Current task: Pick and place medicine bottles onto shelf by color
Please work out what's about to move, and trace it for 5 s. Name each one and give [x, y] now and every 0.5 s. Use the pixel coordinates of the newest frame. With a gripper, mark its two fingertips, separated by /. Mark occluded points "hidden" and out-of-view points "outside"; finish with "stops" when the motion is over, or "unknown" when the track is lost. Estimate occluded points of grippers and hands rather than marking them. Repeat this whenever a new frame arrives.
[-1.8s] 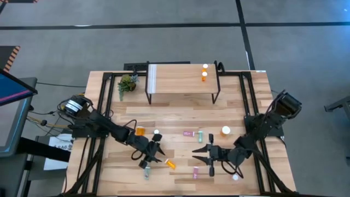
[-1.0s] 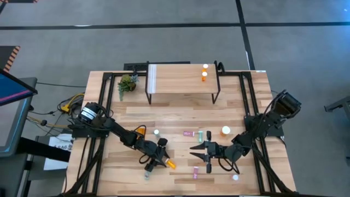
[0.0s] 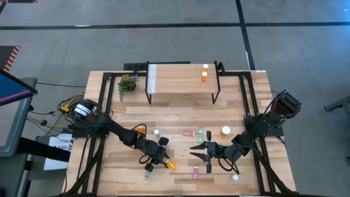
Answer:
small orange pill bottle: [171, 164] [170, 157] [169, 150] [168, 142] [169, 143] [170, 143] [170, 142] [170, 137] [169, 131] [168, 129] [167, 129]
robot's left gripper: [169, 160]/[168, 163] [168, 148]/[166, 152] [167, 140]/[165, 143] [167, 138]/[166, 142] [168, 138]/[166, 142] [167, 138]/[165, 142] [161, 137]/[157, 148] [154, 127]/[151, 139] [160, 122]/[158, 133] [168, 123]/[166, 134] [168, 120]/[166, 134]
robot's right gripper: [190, 153]/[190, 148] [185, 146]/[186, 141] [176, 147]/[177, 139] [169, 147]/[169, 140] [169, 148]/[169, 143] [169, 148]/[169, 144] [169, 149]/[168, 145] [171, 145]/[170, 140] [169, 132]/[168, 127] [166, 135]/[165, 130] [166, 133]/[165, 129]

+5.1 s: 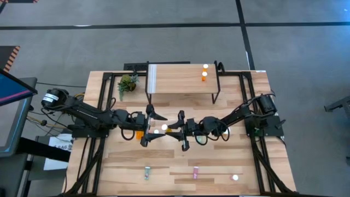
small orange pill bottle: [167, 129] [170, 129] [171, 130] [170, 132] [169, 133] [163, 131] [158, 129] [154, 127] stops
robot's left gripper: [168, 120]/[166, 134] [168, 121]/[166, 135] [174, 122]/[172, 136] [177, 125]/[175, 138] [176, 129]/[175, 137] [176, 131]/[175, 137] [170, 130]/[168, 137] [152, 121]/[152, 126] [149, 122]/[149, 129] [151, 122]/[152, 130] [152, 123]/[152, 130]

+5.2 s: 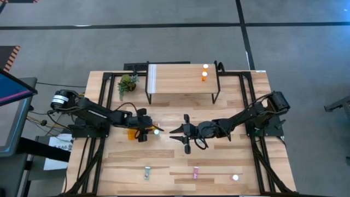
small orange pill bottle: [154, 127] [155, 123] [156, 116] [158, 119] [163, 123] [166, 126] [169, 128] [169, 128] [170, 129] [175, 132] [178, 134]
large orange pill bottle: [132, 134] [125, 135] stops
robot's left gripper: [152, 124]/[152, 129] [153, 123]/[153, 125] [154, 116]/[154, 120] [158, 119]/[157, 123] [167, 126]/[165, 129] [168, 130]/[167, 134] [169, 128]/[168, 131] [169, 128]/[168, 131] [169, 129]/[168, 132] [171, 132]/[170, 136] [179, 135]/[178, 138]
robot's right gripper: [170, 137]/[170, 132] [170, 137]/[170, 132] [174, 140]/[174, 134] [184, 149]/[183, 143] [183, 146]/[182, 140] [191, 144]/[190, 139] [193, 131]/[193, 126] [180, 132]/[182, 120] [179, 134]/[180, 121] [180, 138]/[181, 125] [180, 139]/[181, 126]

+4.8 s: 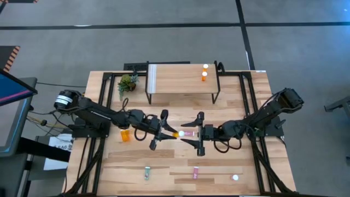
small orange pill bottle: [178, 134] [179, 134] [179, 135] [179, 134] [179, 131] [184, 120] [194, 104] [205, 88] [205, 87] stops
robot's left gripper: [178, 134]/[177, 137] [179, 135]/[178, 138] [179, 135]/[178, 138] [179, 134]/[178, 138] [180, 128]/[178, 136] [173, 116]/[173, 126] [168, 112]/[168, 122] [163, 111]/[163, 121] stops
robot's right gripper: [181, 139]/[181, 125] [180, 139]/[181, 126] [180, 137]/[181, 129] [180, 136]/[181, 130] [180, 136]/[180, 130] [183, 125]/[184, 120] [195, 97]/[198, 93] [201, 88]/[205, 85] [203, 85]/[207, 82] stops

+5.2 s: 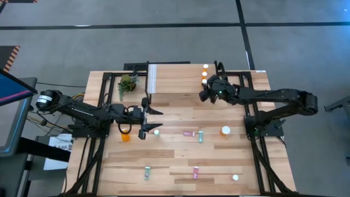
robot's left gripper: [164, 114]/[163, 123] [164, 114]/[163, 123] [164, 114]/[163, 123] [164, 114]/[163, 123] [164, 114]/[163, 124] [164, 115]/[163, 125] [167, 121]/[166, 131] [175, 116]/[175, 124] [178, 103]/[178, 109] [172, 119]/[171, 124] [161, 122]/[161, 128]
robot's right gripper: [201, 85]/[205, 82] [201, 85]/[205, 83] [202, 85]/[206, 83] [204, 86]/[208, 83] [210, 94]/[213, 90] [204, 127]/[205, 122] [193, 142]/[193, 138] [195, 129]/[196, 125] [193, 119]/[193, 115] [212, 118]/[212, 113] [220, 123]/[220, 118]

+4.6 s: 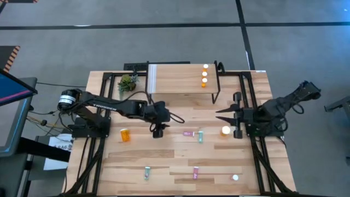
small green pill bottle: hidden hidden [157, 134] [157, 134] [157, 134] [157, 134] [157, 134] [157, 134] [157, 134] [160, 126] [165, 113]
robot's left gripper: [169, 121]/[169, 126] [158, 122]/[158, 129] [156, 124]/[156, 132] [157, 128]/[157, 135] [157, 127]/[157, 135] [157, 127]/[157, 135] [157, 128]/[157, 135] [156, 129]/[156, 136] [157, 128]/[157, 135] [158, 131]/[158, 135] [164, 123]/[164, 127]

